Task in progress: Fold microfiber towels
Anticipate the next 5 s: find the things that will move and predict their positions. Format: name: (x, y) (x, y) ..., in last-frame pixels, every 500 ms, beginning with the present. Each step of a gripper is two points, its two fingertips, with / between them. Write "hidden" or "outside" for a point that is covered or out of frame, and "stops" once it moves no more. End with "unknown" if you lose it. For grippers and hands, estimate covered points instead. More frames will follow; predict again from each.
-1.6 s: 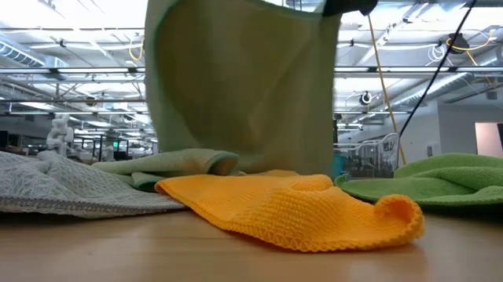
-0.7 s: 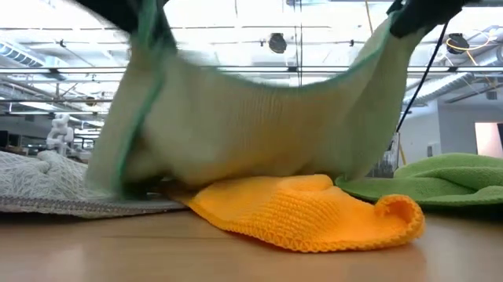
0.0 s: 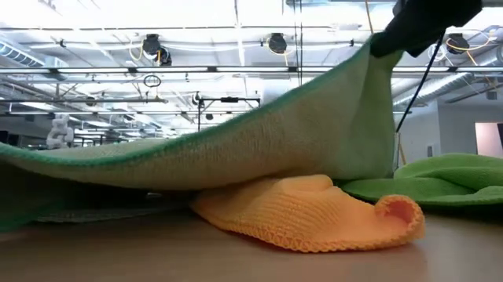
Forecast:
light green microfiber towel: (220, 141) (218, 141) (217, 139) (219, 129) (230, 109) (243, 85) (226, 83) (202, 87) (201, 101) (212, 127) (214, 140)
robot's left gripper: outside outside outside outside (62, 37)/(61, 37) outside outside outside (55, 49)/(46, 44) (20, 116)/outside outside
robot's right gripper: (370, 53)/(370, 54) (357, 61)/(357, 61) (362, 75)/(362, 75) (371, 75)/(370, 75) (354, 33)/(354, 33) outside outside outside (316, 29)/(316, 29) (301, 48)/(301, 48) (295, 63)/(295, 63)

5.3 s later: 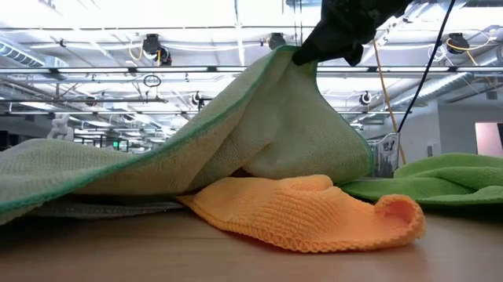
light green microfiber towel: (211, 143) (204, 147) (196, 150) (187, 86) (200, 84) (211, 86) (217, 95) (223, 104) (228, 128) (234, 124) (236, 92)
robot's left gripper: outside outside outside outside outside outside outside (116, 29)/(116, 29) (127, 88)/(127, 88) (114, 22)/(113, 21) (109, 13)/(108, 12)
robot's right gripper: (295, 63)/(295, 63) (295, 63)/(295, 63) (302, 39)/(302, 39) outside outside outside outside (330, 17)/(330, 17) (324, 92)/(324, 92) (336, 45)/(335, 46) outside

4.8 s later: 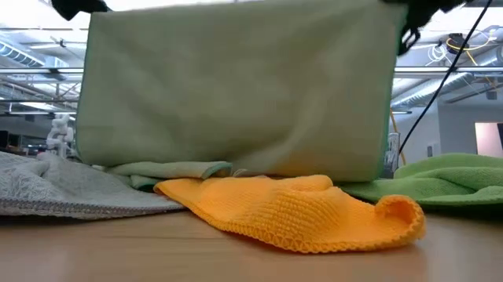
light green microfiber towel: (237, 92) (235, 92) (231, 93) (228, 99) (235, 127) (242, 150) (242, 159) (241, 165) stops
robot's left gripper: (107, 14)/(107, 14) outside outside outside (120, 59)/(120, 58) (133, 111)/(133, 111) (141, 134)/(141, 134) (141, 141)/(142, 141) (140, 126)/(143, 123) (119, 116)/(109, 112) (114, 156)/(98, 170)
robot's right gripper: outside outside outside outside (355, 62)/(355, 63) (354, 129)/(354, 129) (345, 139)/(345, 140) (341, 141)/(345, 145) (345, 128)/(346, 136) (352, 103)/(350, 116) (315, 105)/(318, 116)

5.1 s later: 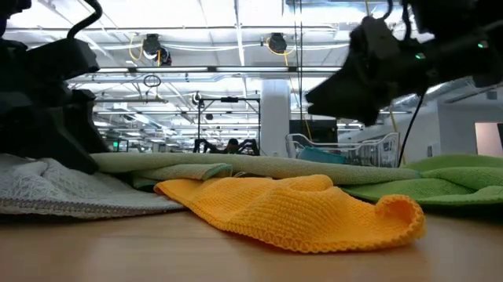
light green microfiber towel: (242, 165) (243, 165) (245, 163) (245, 162) (246, 161) (248, 161) (241, 155) (235, 150) (235, 150) (237, 152) (239, 155)
gray waffle-weave towel: (67, 189) (67, 189) (70, 187) (72, 185) (74, 183) (76, 182) (74, 184) stops
robot's left gripper: (112, 159)/(98, 172) (101, 161)/(89, 173) (93, 164)/(92, 164) (99, 144)/(98, 145) (109, 144)/(107, 146) (114, 140)/(112, 142) (92, 143)/(80, 153) (136, 105)/(131, 119) (149, 129)/(143, 142) (139, 156)/(139, 157) (127, 131)/(122, 133)
robot's right gripper: (303, 100)/(306, 111) (243, 89)/(250, 100) (171, 103)/(185, 111) (113, 123)/(132, 123) (109, 129)/(126, 127) (118, 131)/(123, 131) (135, 114)/(136, 114) (148, 97)/(148, 97) (151, 88)/(151, 88) (144, 93)/(144, 93) (160, 127)/(160, 127)

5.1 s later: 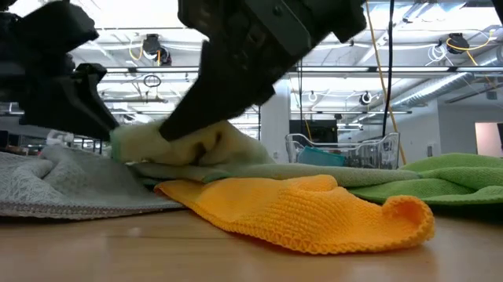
light green microfiber towel: (240, 155) (242, 151) (245, 148) (248, 144) (250, 149) (253, 154) (255, 157) (255, 157) (255, 157) (255, 154) (257, 140)
gray waffle-weave towel: (72, 185) (71, 185) (70, 186) (69, 186) (70, 186) (71, 185) (72, 184) (72, 182) (73, 180) (74, 178) (76, 167)
robot's left gripper: (123, 135)/(116, 139) (122, 135)/(99, 151) (147, 138)/(124, 163) (157, 145)/(134, 169) (155, 157)/(142, 170) (150, 161)/(149, 162) (160, 150)/(159, 150) (162, 139)/(162, 139) (165, 136)/(165, 136) (167, 133)/(167, 134) (168, 102)/(168, 102)
robot's right gripper: (165, 135)/(165, 135) (173, 148)/(173, 148) (201, 119)/(201, 119) (208, 101)/(208, 101) (208, 103)/(208, 103) (215, 108)/(215, 109) (229, 113)/(230, 118) (199, 126)/(206, 118) (189, 158)/(196, 147) (188, 132)/(188, 132) (245, 91)/(245, 91)

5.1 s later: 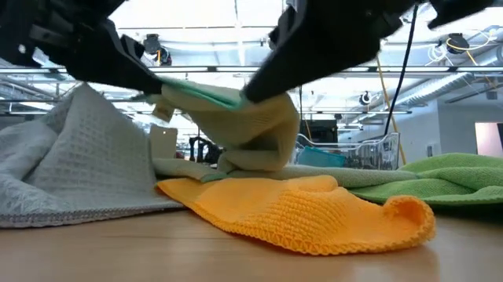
light green microfiber towel: (258, 136) (259, 147) (265, 112) (273, 94) (259, 85) (252, 93) (252, 115) (255, 136) (261, 152) (261, 155) (259, 163)
gray waffle-weave towel: (77, 164) (77, 171) (80, 178) (83, 183) stops
robot's left gripper: (167, 92)/(167, 92) (177, 109)/(177, 109) (190, 73)/(190, 73) (201, 22)/(201, 22) (201, 6)/(202, 6) outside (165, 12)/(165, 11) (211, 104)/(211, 104) (222, 139)/(222, 140) (227, 140)/(227, 141) (231, 115)/(233, 120)
robot's right gripper: (260, 98)/(260, 98) (281, 140)/(280, 140) (279, 41)/(279, 41) outside outside outside outside (317, 103)/(317, 103) (314, 123)/(314, 123) (314, 127)/(315, 128) (308, 117)/(314, 122)

